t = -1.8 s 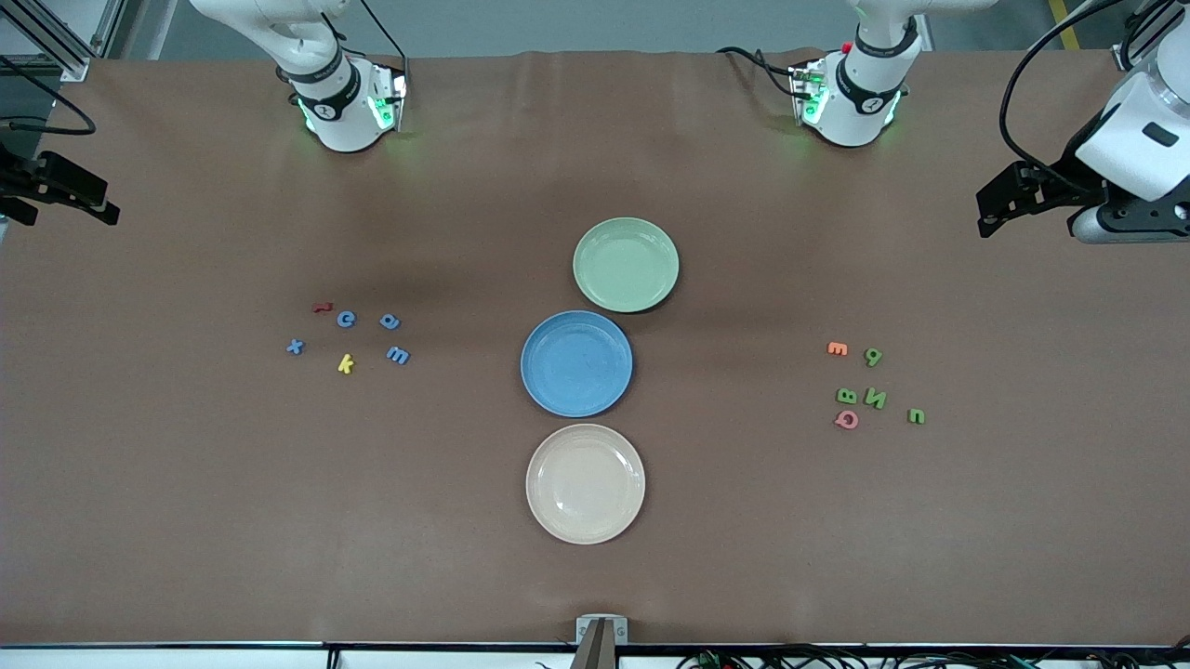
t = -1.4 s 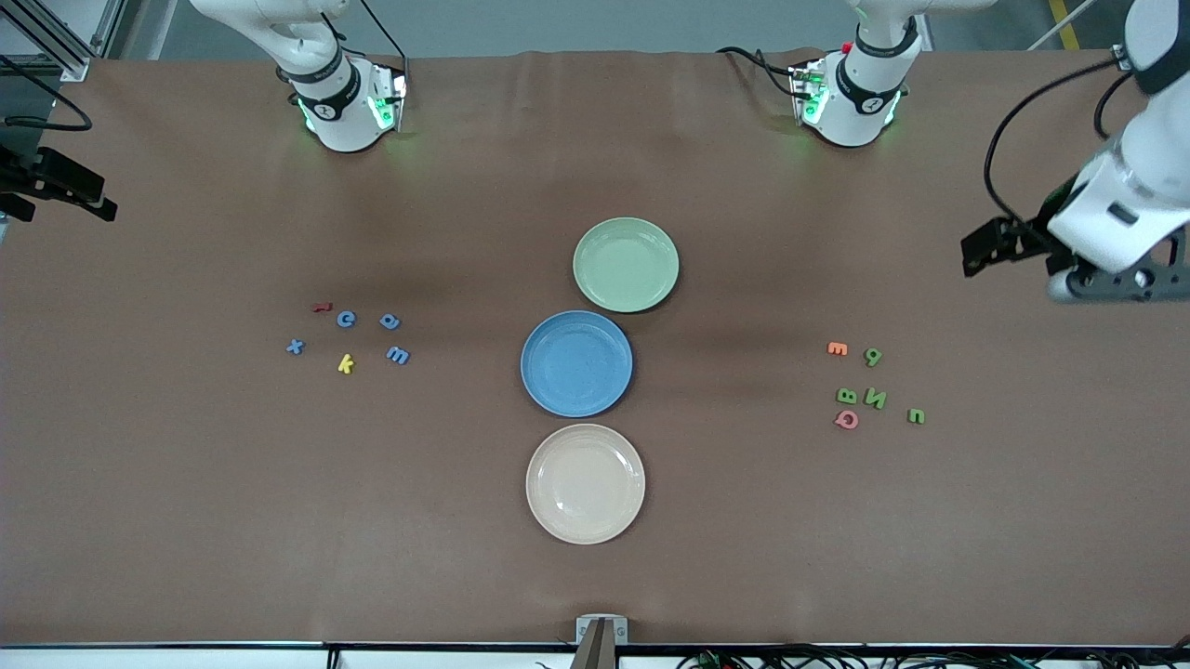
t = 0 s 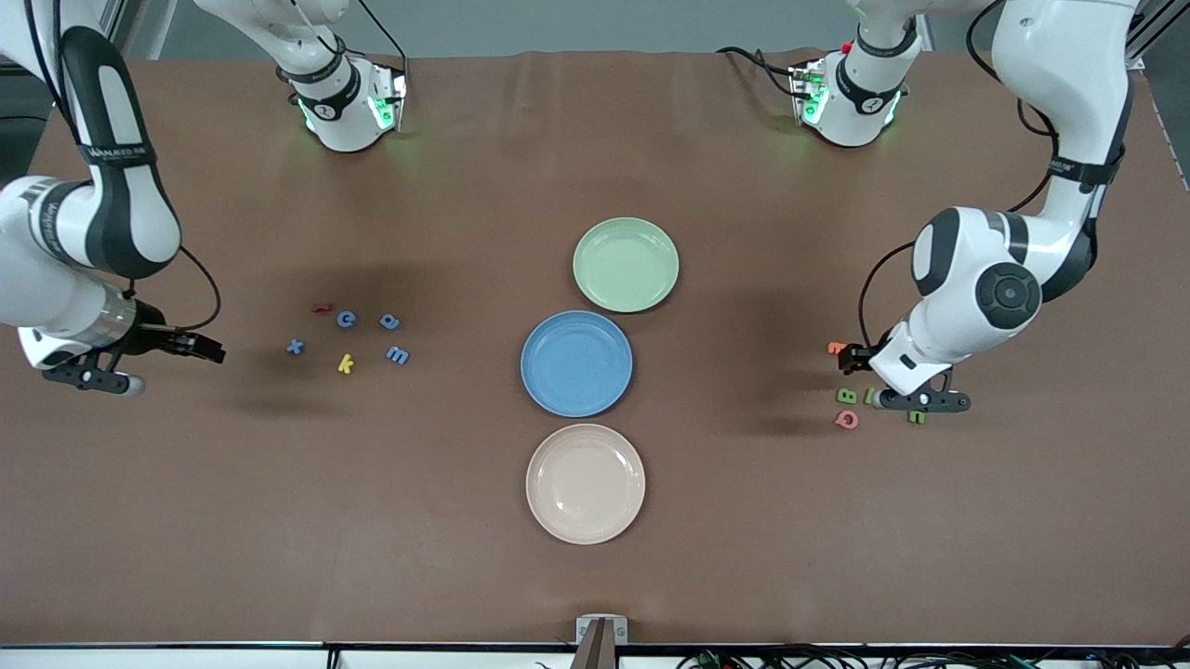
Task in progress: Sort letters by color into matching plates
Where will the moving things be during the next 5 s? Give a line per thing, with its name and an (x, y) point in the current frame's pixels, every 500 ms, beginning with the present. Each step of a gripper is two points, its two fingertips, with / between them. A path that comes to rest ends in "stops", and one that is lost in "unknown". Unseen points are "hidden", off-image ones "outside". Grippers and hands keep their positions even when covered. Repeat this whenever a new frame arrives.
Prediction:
green letter B: (846, 396) (846, 396) (846, 396) (846, 396) hidden hidden hidden hidden hidden hidden (634, 266)
robot's left gripper: (846, 371)/(888, 373) (830, 387)/(865, 389) (835, 389)/(866, 393) (833, 396)/(861, 399) (835, 398)/(853, 400) (833, 384)/(852, 386) (749, 343)/(767, 343) (668, 290)/(687, 288) (625, 255)/(642, 252) (616, 265)/(653, 254) (674, 329)/(721, 313)
robot's right gripper: (179, 350)/(221, 358) (230, 354)/(265, 364) (257, 352)/(289, 362) (268, 351)/(294, 360) (272, 346)/(299, 354) (280, 342)/(303, 350) (285, 345)/(297, 349) (301, 344)/(312, 348) (358, 349)/(370, 355) (476, 346)/(487, 354) (537, 363)/(546, 373)

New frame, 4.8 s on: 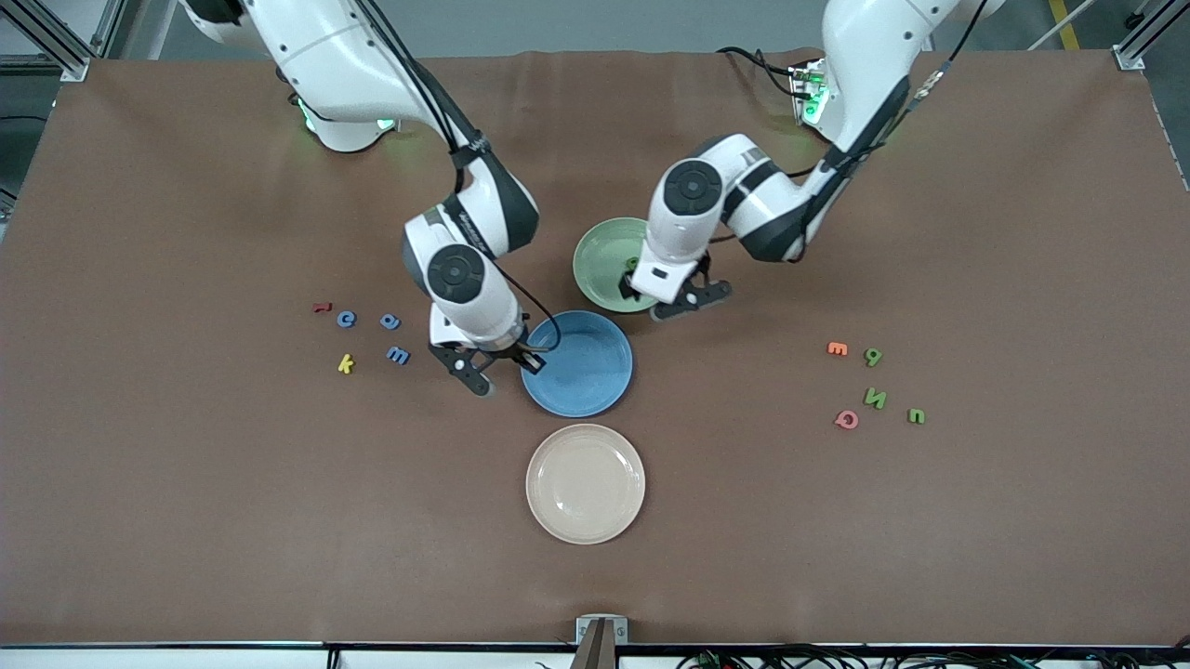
robot's left gripper: (635, 296)/(681, 280) (728, 358)/(777, 345) (818, 383)/(870, 383) (861, 391)/(909, 403) (866, 393)/(904, 408) (863, 393)/(891, 405) (867, 399)/(884, 406) (852, 387)/(870, 393) (781, 342)/(800, 343) (687, 280)/(704, 277) (631, 247)/(648, 243)
robot's right gripper: (517, 354)/(528, 363) (543, 366)/(552, 375) (538, 360)/(564, 385) (505, 365)/(546, 393) (412, 374)/(460, 391) (338, 353)/(386, 362) (316, 334)/(360, 340) (330, 326)/(357, 329) (330, 320)/(357, 324) stops

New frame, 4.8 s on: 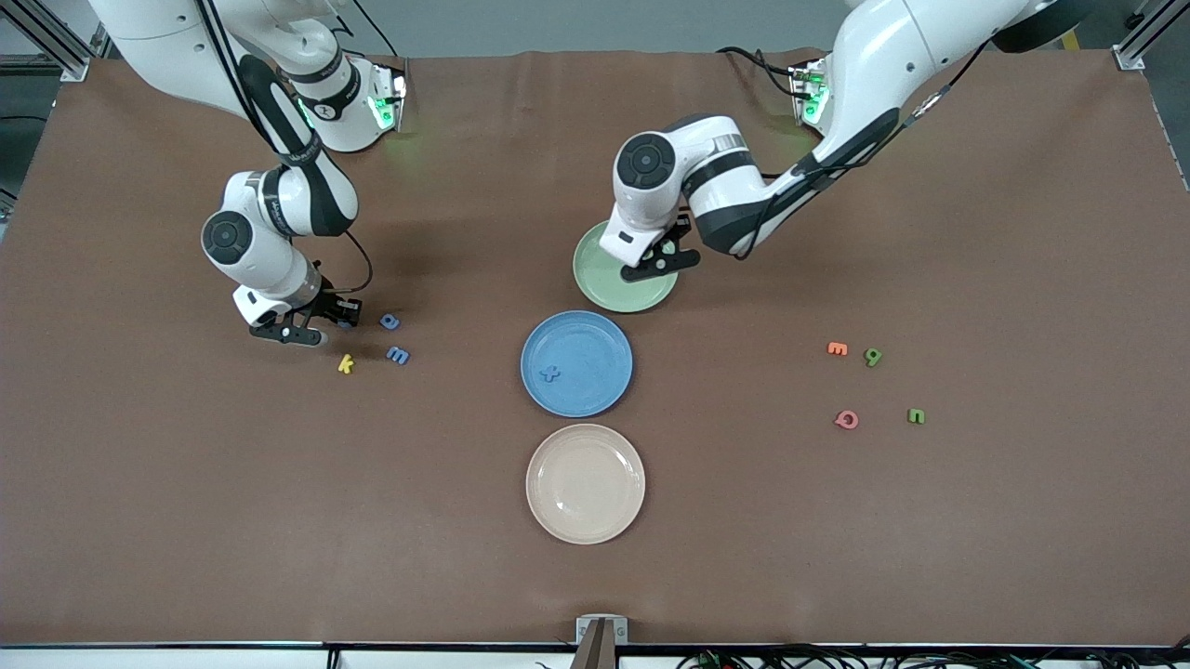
blue letter G: (346, 318) hidden hidden hidden hidden hidden hidden (578, 394) stops
robot's left gripper: (641, 250)/(657, 246) (622, 256)/(638, 252) (616, 261)/(643, 252) (644, 312)/(688, 293) (729, 360)/(777, 343) (817, 385)/(871, 382) (887, 398)/(938, 406) (909, 406)/(945, 414) (908, 410)/(939, 417) (906, 416)/(931, 422) (906, 419)/(920, 421)
robot's right gripper: (337, 319)/(353, 321) (350, 323)/(366, 326) (453, 333)/(469, 341) (537, 362)/(551, 373) (567, 377)/(581, 388) (567, 374)/(599, 399) (531, 371)/(572, 398) (442, 372)/(488, 394) (384, 351)/(425, 370) (369, 349)/(408, 367) (373, 353)/(404, 366)

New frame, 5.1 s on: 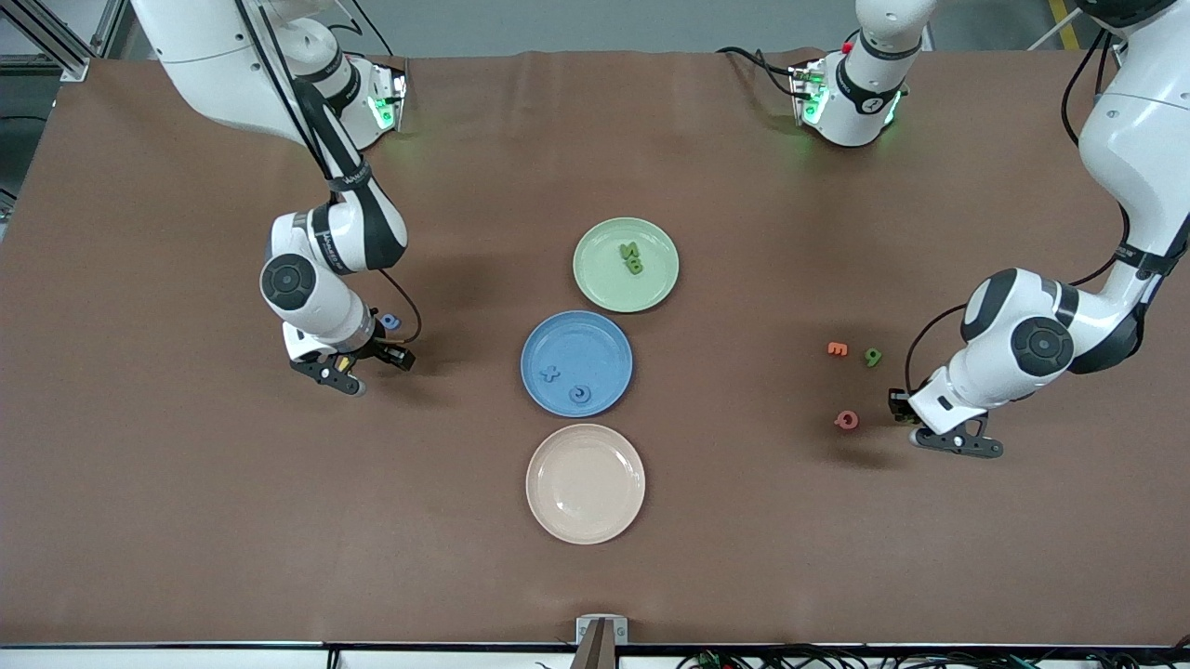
robot's left gripper: (900, 417)/(914, 419) (866, 397)/(881, 398) (799, 369)/(813, 369) (703, 324)/(717, 322) (660, 279)/(674, 277) (632, 253)/(645, 250) (623, 261)/(653, 253) (662, 304)/(708, 289) (759, 339)/(808, 330) (847, 358)/(897, 359) (861, 347)/(903, 365)
robot's right gripper: (374, 352)/(405, 366) (380, 350)/(410, 363) (385, 353)/(409, 363) (389, 354)/(406, 361) (412, 358)/(430, 367) (494, 356)/(511, 367) (554, 345)/(570, 357) (558, 333)/(576, 347) (541, 326)/(579, 353) (501, 331)/(542, 356) (431, 318)/(476, 337)

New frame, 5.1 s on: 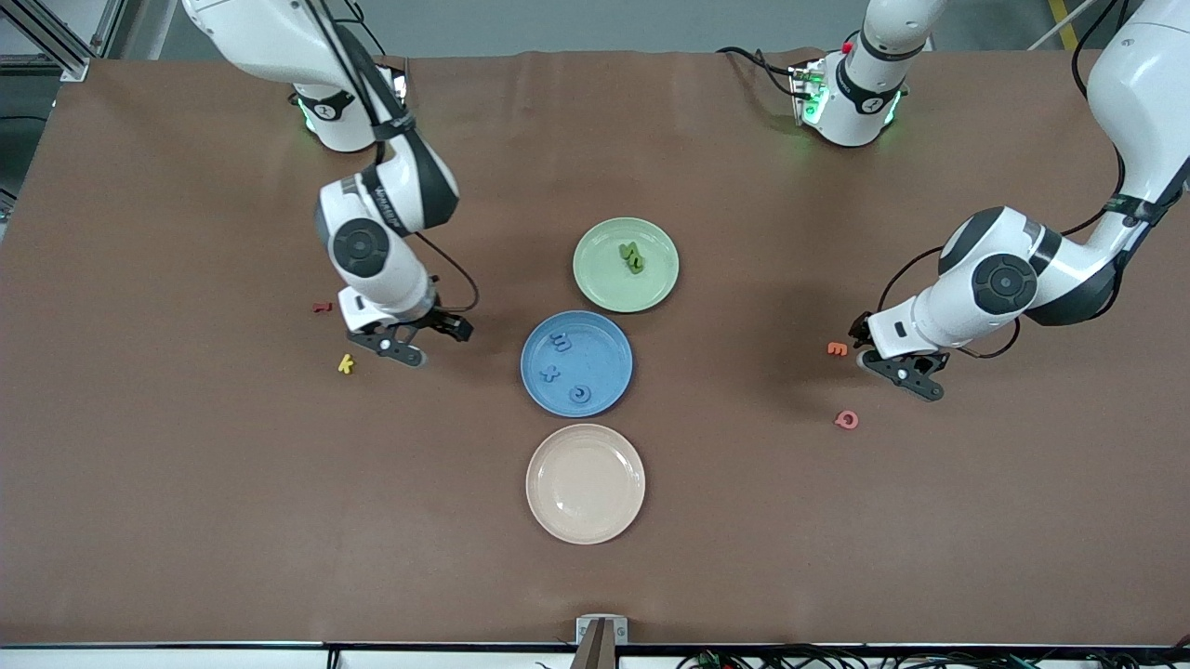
robot's left gripper: (859, 345)/(899, 366) (871, 346)/(902, 369) (873, 345)/(897, 360) (872, 347)/(896, 362) (865, 345)/(888, 358) (860, 346)/(882, 359) (860, 348)/(880, 359) (868, 353)/(880, 360) (840, 352)/(854, 359) (762, 322)/(776, 327) (679, 271)/(693, 273)
robot's right gripper: (414, 319)/(458, 336) (352, 329)/(395, 339) (349, 329)/(393, 338) (361, 323)/(406, 330) (371, 320)/(413, 327) (379, 324)/(408, 328) (384, 324)/(402, 327) (393, 325)/(411, 329) (460, 329)/(479, 336) (538, 350)/(556, 360) (576, 355)/(592, 367)

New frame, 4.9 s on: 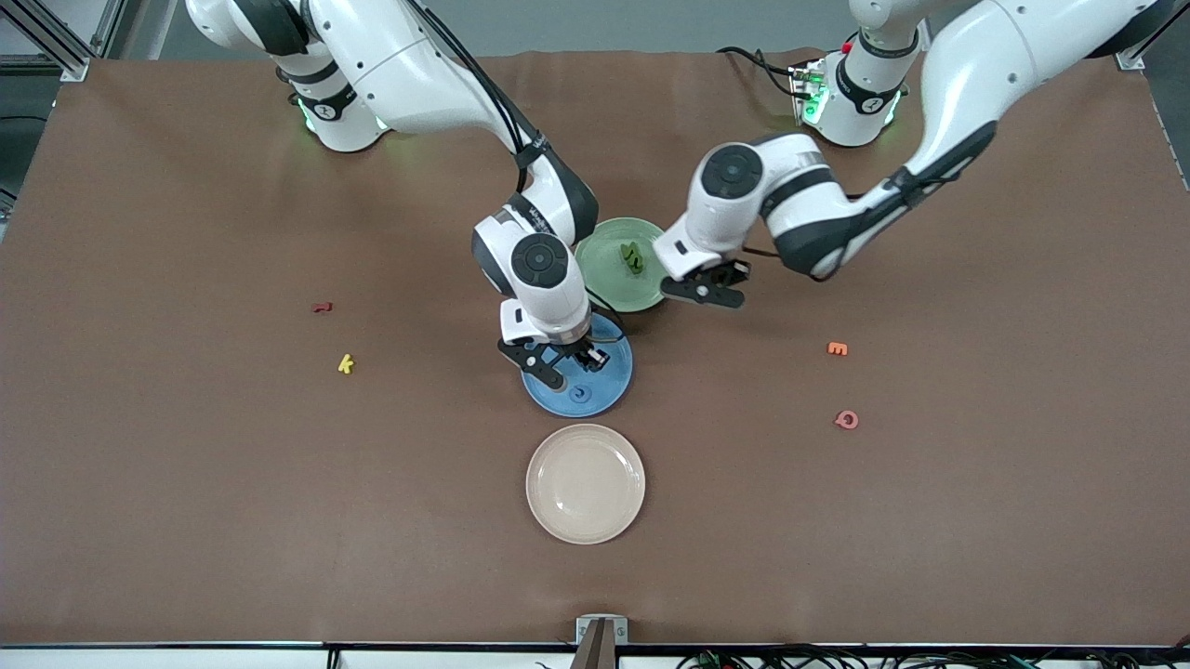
robot's left gripper: (692, 281)/(706, 284) (653, 252)/(667, 253) (641, 255)/(669, 255) (646, 295)/(694, 291) (696, 357)/(748, 350) (742, 393)/(797, 387) (758, 396)/(813, 391) (782, 411)/(840, 406) (791, 415)/(850, 412) (796, 419)/(856, 418) (833, 431)/(895, 428)
robot's right gripper: (573, 355)/(589, 366) (574, 351)/(602, 371) (553, 349)/(593, 375) (453, 355)/(503, 374) (309, 347)/(367, 356) (195, 323)/(259, 326) (117, 315)/(187, 317) (80, 307)/(151, 313) (62, 310)/(134, 317) (59, 310)/(131, 317) (51, 288)/(124, 295)

